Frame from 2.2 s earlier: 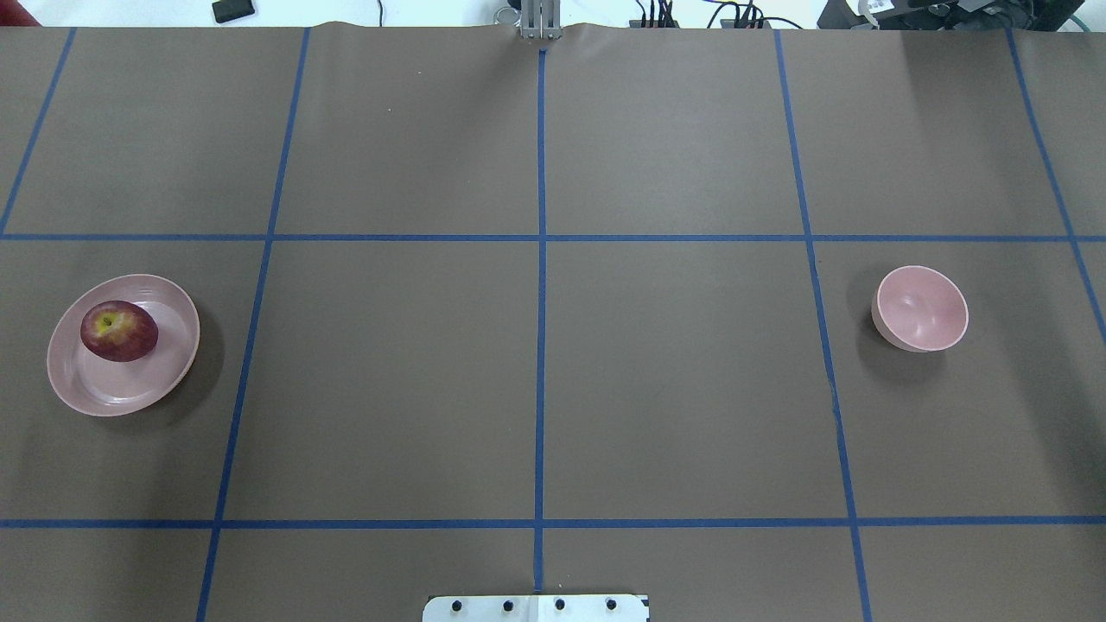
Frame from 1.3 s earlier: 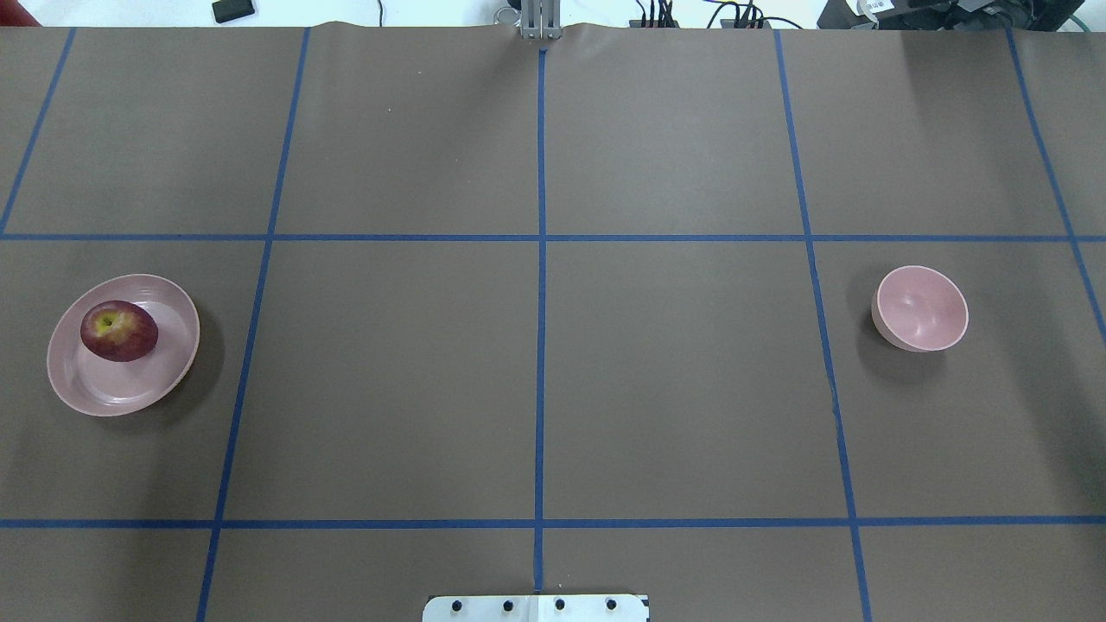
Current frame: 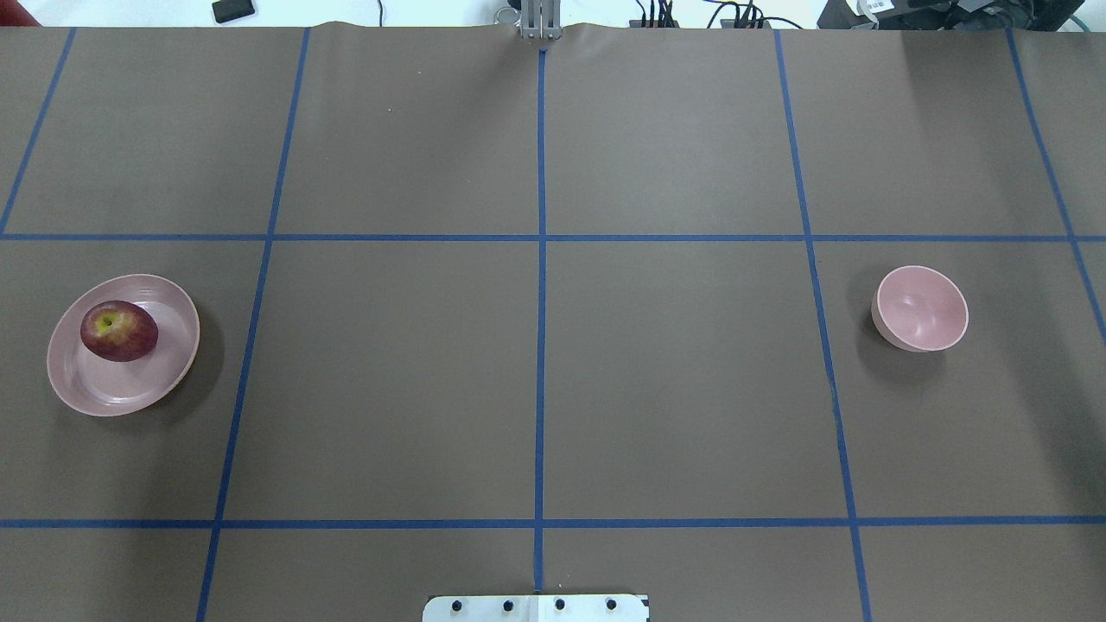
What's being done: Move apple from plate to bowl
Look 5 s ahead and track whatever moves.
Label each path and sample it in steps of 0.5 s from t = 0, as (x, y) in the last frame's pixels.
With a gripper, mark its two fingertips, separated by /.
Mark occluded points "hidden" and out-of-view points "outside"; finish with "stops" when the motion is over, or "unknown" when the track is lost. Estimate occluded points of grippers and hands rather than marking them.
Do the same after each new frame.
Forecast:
small pink bowl: (919, 309) (919, 309) (919, 309) (912, 304) (897, 294) (882, 284) (780, 270) (671, 255) (563, 241) (543, 243) (544, 245)
robot's left gripper: outside outside outside outside outside outside outside outside/(52, 300) (22, 299)/(82, 306) (39, 308)/(98, 316) (68, 317)/(128, 326)
robot's right gripper: outside (1090, 276)/outside (977, 295)/(1034, 290) (934, 300)/(984, 293) (936, 304)/(955, 302) (914, 289)/(917, 289) (742, 267)/(745, 268) (624, 247)/(627, 248) (589, 255)/(592, 257) (582, 262)/(584, 263) (567, 253)/(590, 263)

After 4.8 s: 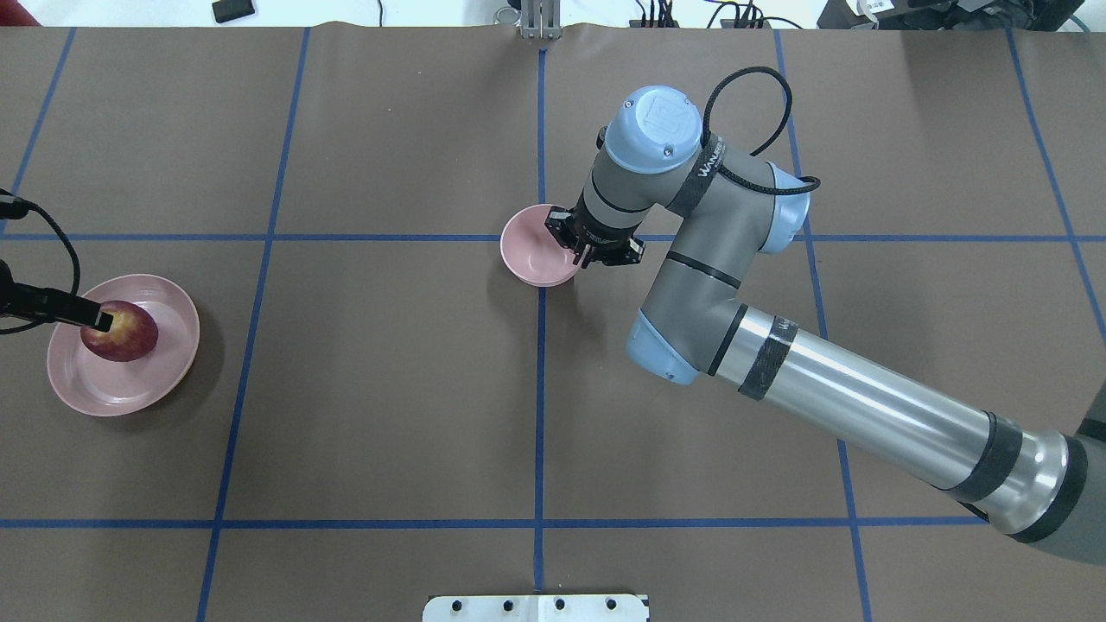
red apple: (119, 330) (119, 330) (119, 330) (124, 332) (201, 312) (425, 244) (522, 229) (541, 238) (543, 243) (544, 247) (544, 252)
robot's left gripper: (54, 313)/(114, 322) (84, 316)/(144, 326) (96, 313)/(155, 324) (106, 317)/(154, 326) (185, 294)/(232, 297) (401, 233)/(453, 228) (511, 221)/(564, 216) (514, 226)/(566, 222) (514, 232)/(566, 229) (519, 238)/(570, 236) (521, 239)/(573, 237)
robot's right gripper: (580, 261)/(583, 263) (563, 228)/(611, 250) (661, 229)/(720, 257) (718, 238)/(777, 263) (848, 248)/(909, 261) (972, 262)/(1035, 264) (991, 268)/(1053, 268) stops

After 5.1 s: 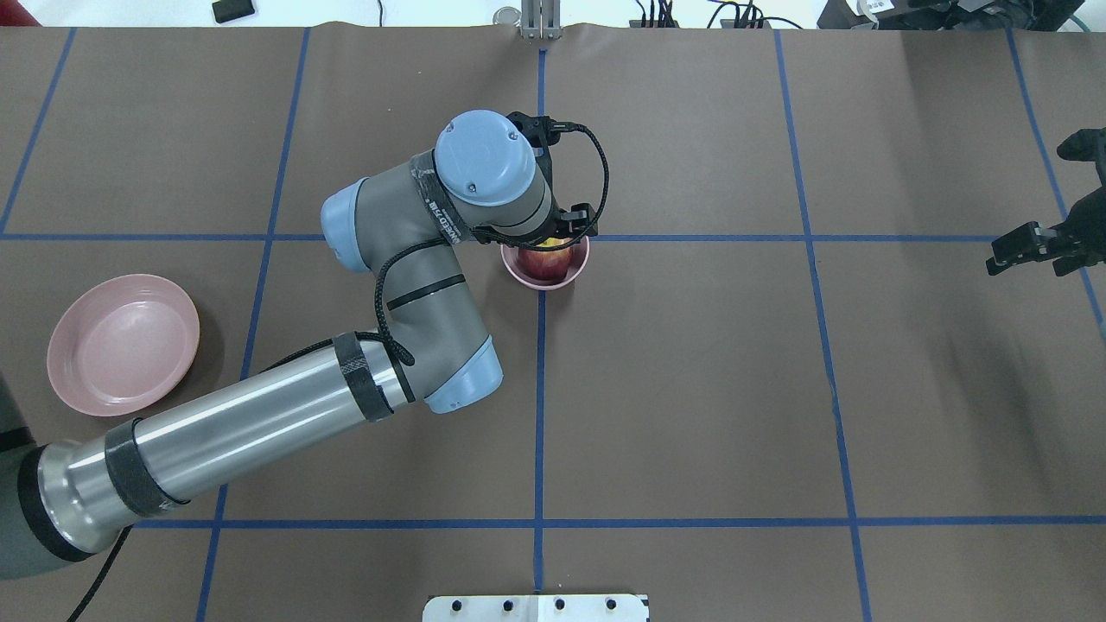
robot's left gripper: (519, 239)/(575, 236) (509, 237)/(572, 234) (349, 258)/(414, 266) (69, 238)/(132, 266) outside outside outside outside outside outside outside
robot's right gripper: (991, 270)/(1054, 270) (993, 271)/(1055, 272) (1010, 260)/(1073, 262) (1050, 255)/outside (1085, 259)/outside (1102, 263)/outside (1103, 264)/outside (1104, 263)/outside outside outside outside

